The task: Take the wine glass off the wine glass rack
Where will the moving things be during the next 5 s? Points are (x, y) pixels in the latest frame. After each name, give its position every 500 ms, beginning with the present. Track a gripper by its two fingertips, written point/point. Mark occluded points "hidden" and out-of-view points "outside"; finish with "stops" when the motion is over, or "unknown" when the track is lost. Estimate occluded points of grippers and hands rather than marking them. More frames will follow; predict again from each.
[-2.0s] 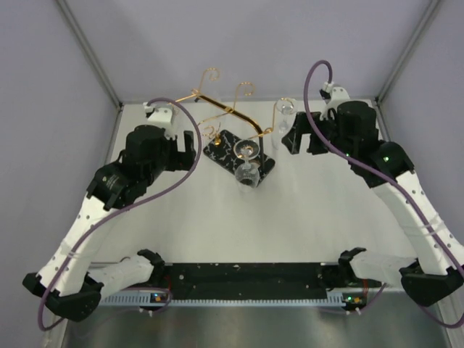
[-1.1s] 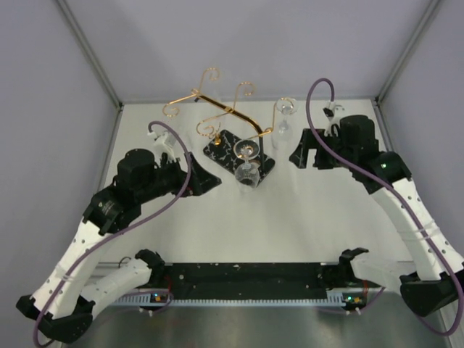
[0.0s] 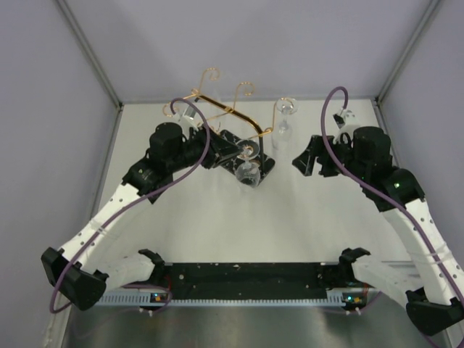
clear round wine glass: (248, 169) (246, 170) (248, 169) (247, 168) (244, 167) (243, 163) (243, 162) (240, 162) (235, 156) (240, 152) (252, 147)
robot's left gripper: (239, 152)/(242, 149) (234, 157)/(237, 153) (238, 160)/(242, 155) (237, 156)/(241, 151) (240, 152)/(243, 149) (242, 150)/(242, 150) (243, 151)/(243, 151) (241, 151)/(241, 151) (229, 147)/(229, 147) (239, 138)/(239, 138) (250, 132)/(250, 132)

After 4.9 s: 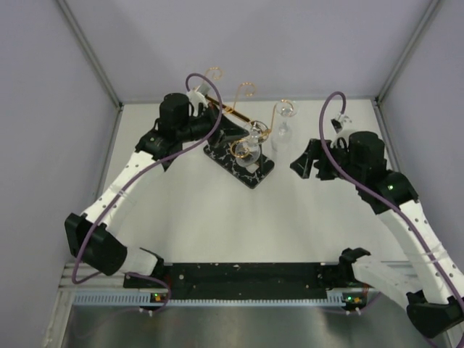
clear round wine glass: (250, 147) (262, 144) (261, 141) (265, 135) (265, 130) (265, 128) (264, 126) (265, 125) (269, 125) (275, 127) (287, 143)
robot's left gripper: (248, 133)/(248, 133) (251, 132)/(251, 132) (240, 133)/(240, 133) (237, 129)/(237, 129) (233, 124)/(233, 124) (233, 122)/(233, 122) (231, 121)/(231, 121) (227, 122)/(227, 122) (223, 124)/(223, 124) (222, 121)/(222, 121) (234, 125)/(233, 124)
robot's right gripper: (292, 164)/(314, 164) (296, 165)/(316, 169) (294, 165)/(307, 168) (305, 138)/(303, 143) (312, 129)/(302, 131) (301, 127)/(289, 129) (295, 125)/(285, 128) (295, 124)/(291, 125) (302, 124)/(298, 125) (310, 124)/(308, 125) (325, 141)/(323, 141)

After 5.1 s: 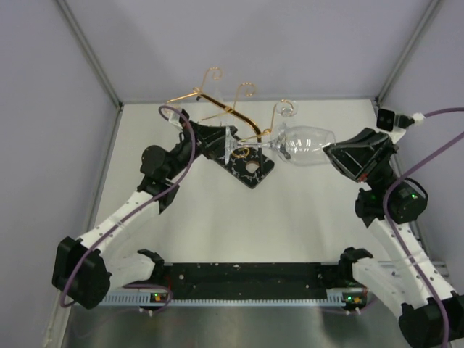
clear round wine glass: (289, 146) (291, 147) (286, 154) (282, 177) (276, 188) (279, 194) (290, 193) (309, 178) (327, 157) (338, 152) (340, 153)
robot's left gripper: (235, 127)/(235, 127) (236, 132)/(236, 131) (235, 144)/(235, 143) (218, 157)/(219, 156) (216, 163)/(216, 162) (216, 163)/(216, 163) (215, 164)/(215, 164) (215, 165)/(215, 165) (211, 165)/(212, 165) (208, 165)/(209, 164) (205, 165)/(207, 164)
robot's right gripper: (329, 146)/(327, 145) (332, 150)/(331, 149) (319, 154)/(318, 153) (312, 175)/(311, 174) (293, 182)/(293, 182) (291, 187)/(291, 187) (297, 187)/(298, 188) (311, 169)/(312, 170) (324, 142)/(325, 143) (337, 133)/(338, 134) (335, 135)/(340, 136)

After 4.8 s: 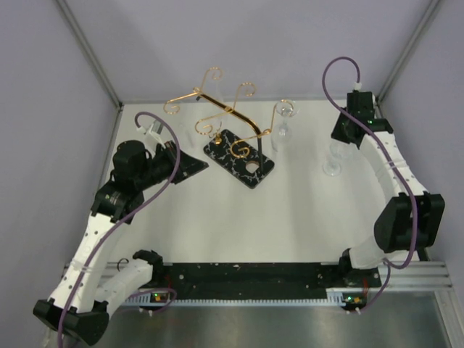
robot's left gripper: (206, 165)/(207, 164) (205, 165)/(206, 164) (185, 141)/(193, 137) (182, 125)/(185, 113) (179, 119)/(179, 108) (177, 121)/(178, 111) (177, 116)/(177, 111) (176, 115)/(177, 110) (175, 112)/(175, 110) stops
robot's right gripper: (336, 136)/(337, 136) (333, 129)/(345, 134) (340, 116)/(357, 121) (327, 104)/(347, 106) (318, 120)/(337, 122) (316, 119)/(336, 120) stops

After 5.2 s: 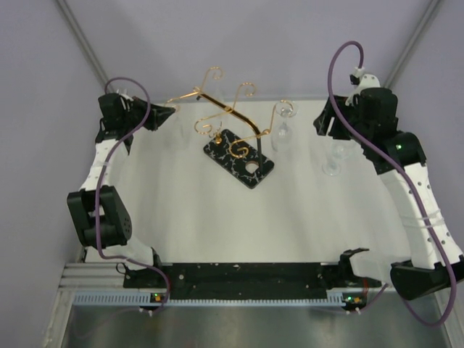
clear slender champagne flute: (180, 130) (173, 132) (171, 129) (170, 126) (178, 124) (184, 123) (182, 127) (185, 119) (189, 102) (204, 79) (227, 92)
robot's left gripper: (174, 109)/(174, 109) (170, 111)/(170, 111) (165, 113)/(165, 113) (162, 104)/(162, 104) (174, 102)/(174, 102) (182, 102)/(182, 102) (178, 115)/(178, 115) (177, 119)/(177, 119) (170, 107)/(170, 107) (174, 77)/(174, 77) (191, 92)/(191, 92)
robot's right gripper: (315, 122)/(334, 123) (315, 123)/(333, 124) (315, 123)/(333, 124) (315, 123)/(333, 124) (315, 124)/(333, 125) (314, 124)/(332, 125) (305, 128)/(323, 129) (297, 134)/(314, 134) (289, 135)/(305, 135) (270, 116)/(276, 119) (266, 102)/(265, 103)

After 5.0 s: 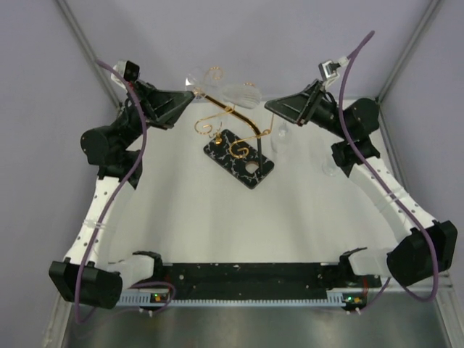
clear slender champagne flute: (227, 92) (225, 91) (227, 92) (229, 95) (238, 97) (255, 110) (298, 112) (332, 158) (345, 182) (346, 178) (345, 177)
robot's left gripper: (191, 92)/(191, 92) (188, 94)/(188, 94) (189, 97)/(189, 97) (192, 99)/(192, 99) (189, 102)/(189, 102) (199, 112)/(195, 111) (204, 128)/(203, 122) (196, 136)/(200, 130) (193, 143)/(200, 135) stops
robot's right gripper: (266, 103)/(265, 104) (267, 99)/(264, 99) (259, 97)/(255, 98) (261, 97)/(253, 95) (264, 100)/(262, 99) (280, 114)/(280, 114) (321, 115)/(321, 114) (337, 161)/(337, 161) (348, 181)/(349, 182) (348, 174)/(348, 174) (342, 170)/(352, 173)

